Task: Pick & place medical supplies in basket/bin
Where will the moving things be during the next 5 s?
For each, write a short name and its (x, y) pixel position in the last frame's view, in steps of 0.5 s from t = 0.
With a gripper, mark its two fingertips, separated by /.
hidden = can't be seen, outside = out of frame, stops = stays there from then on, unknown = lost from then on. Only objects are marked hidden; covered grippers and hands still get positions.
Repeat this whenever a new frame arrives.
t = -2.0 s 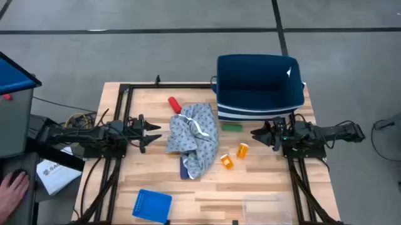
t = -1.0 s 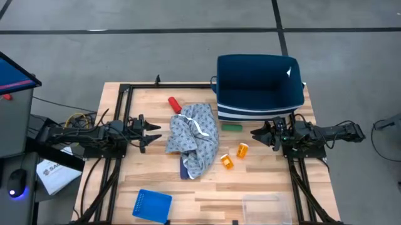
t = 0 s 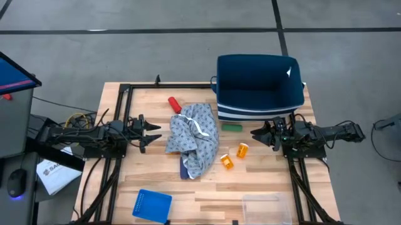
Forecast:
robot's left gripper: (161, 128)/(162, 135) (161, 129)/(162, 136) (159, 121)/(161, 126) (158, 119)/(160, 124) (161, 125)/(161, 130) (163, 127)/(164, 132) (166, 127)/(166, 132) (166, 127)/(166, 132) (166, 127)/(166, 132) (164, 122)/(164, 126) (165, 127)/(164, 131)
robot's right gripper: (252, 136)/(250, 132) (252, 136)/(250, 132) (252, 136)/(250, 132) (252, 136)/(250, 132) (252, 134)/(250, 133) (257, 129)/(253, 127) (257, 128)/(254, 125) (258, 126)/(255, 123) (257, 124)/(255, 122) (252, 124)/(252, 124) (262, 129)/(260, 129)

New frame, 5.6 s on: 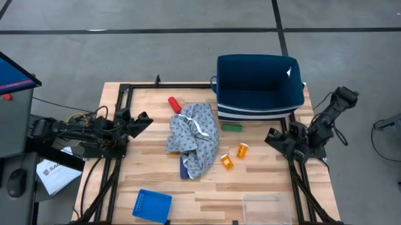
grey patterned hospital gown: (194, 139) (194, 139) (194, 139) (196, 139) (197, 139) (198, 139) (198, 138) (195, 133) (191, 123) (202, 97) (222, 74)
robot's left gripper: (154, 121)/(149, 124) (164, 119)/(162, 126) (170, 130)/(175, 137) (191, 127)/(197, 130) (191, 124)/(200, 125) (194, 131)/(204, 131) (195, 128)/(195, 128) (192, 121)/(192, 121) (186, 112)/(186, 112) (169, 87)/(169, 87) (226, 60)/(226, 61)
robot's right gripper: (269, 144)/(266, 141) (268, 155)/(264, 151) (273, 159)/(270, 155) (273, 159)/(271, 154) (278, 159)/(275, 155) (277, 162)/(274, 157) (276, 161)/(274, 156) (276, 160)/(273, 155) (277, 161)/(273, 156) (280, 165)/(277, 160) (292, 169)/(287, 163)

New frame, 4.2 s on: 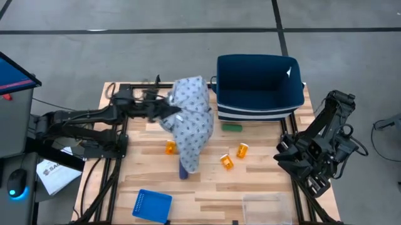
grey patterned hospital gown: (189, 119) (212, 82) (227, 74) (242, 72) (250, 77) (251, 91) stops
robot's left gripper: (181, 109)/(181, 109) (193, 73)/(193, 73) (238, 58)/(238, 58) (250, 51)/(250, 52) (252, 67)/(253, 70) (244, 53)/(246, 68) (182, 92)/(187, 101) (166, 97)/(173, 96) (166, 140)/(167, 144) (160, 144)/(166, 148) (167, 144)/(174, 147)
robot's right gripper: (278, 163)/(274, 158) (286, 165)/(282, 160) (292, 168)/(287, 162) (287, 162)/(283, 156) (284, 159)/(280, 153) (283, 161)/(279, 155) (281, 161)/(277, 155) (281, 160)/(277, 155) (281, 160)/(277, 155) (282, 160)/(278, 155) (284, 164)/(280, 159)

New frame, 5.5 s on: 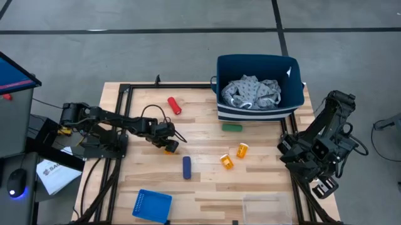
orange pill bottle: (170, 148) (168, 155) (156, 178) (147, 200) (151, 206) (152, 210) stops
robot's left gripper: (166, 146)/(173, 149) (170, 149)/(175, 152) (152, 182)/(151, 187) (148, 202)/(146, 209) (149, 204)/(147, 212) (158, 192)/(156, 200) (175, 158)/(176, 166) (182, 144)/(183, 151) (175, 134)/(174, 141) (174, 131)/(172, 139) (174, 130)/(172, 137)
robot's right gripper: (285, 164)/(281, 159) (286, 166)/(282, 160) (287, 166)/(282, 160) (286, 164)/(281, 159) (285, 165)/(281, 160) (286, 167)/(282, 161) (286, 166)/(281, 161) (261, 144)/(261, 141) (231, 143)/(232, 141) (231, 150)/(236, 151) (239, 152)/(248, 154)

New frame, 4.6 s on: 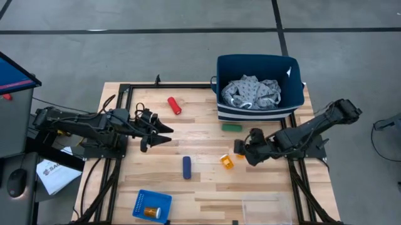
orange pill bottle: (242, 151) (242, 151) (242, 151) (242, 151) (242, 150) (241, 150) (238, 150) (221, 162) (194, 172) (172, 194) (159, 208)
robot's left gripper: (174, 131)/(172, 139) (174, 129)/(172, 137) (174, 129)/(172, 136) (174, 129)/(171, 137) (174, 129)/(171, 137) (174, 129)/(172, 136) (174, 129)/(172, 136) (173, 132)/(170, 140) (172, 120)/(171, 128) stops
robot's right gripper: (236, 149)/(242, 150) (237, 153)/(246, 155) (238, 154)/(248, 156) (239, 154)/(249, 157) (239, 153)/(249, 155) (240, 152)/(249, 155) (239, 153)/(245, 155) (217, 168)/(222, 165) (195, 179)/(198, 174) (174, 205)/(176, 198) (159, 222)/(161, 214)

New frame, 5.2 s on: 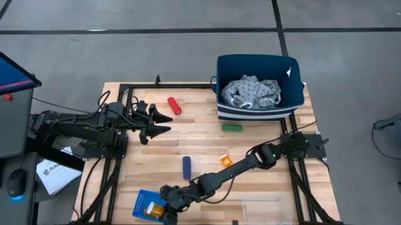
orange pill bottle: (155, 211) (157, 206) (156, 204) (151, 202) (147, 200) stops
robot's left gripper: (173, 120)/(171, 128) (173, 120)/(171, 128) (173, 120)/(171, 128) (170, 117)/(168, 126) (169, 117)/(166, 125) (168, 123)/(165, 131) (168, 128)/(164, 136) stops
robot's right gripper: (159, 218)/(161, 211) (161, 213)/(163, 206) (159, 212)/(163, 203) (169, 212)/(174, 202) (212, 186)/(220, 177) (211, 181)/(218, 173) (219, 181)/(228, 172) (226, 170)/(234, 165) (223, 165)/(231, 161) (225, 170)/(233, 165) (220, 168)/(229, 164)

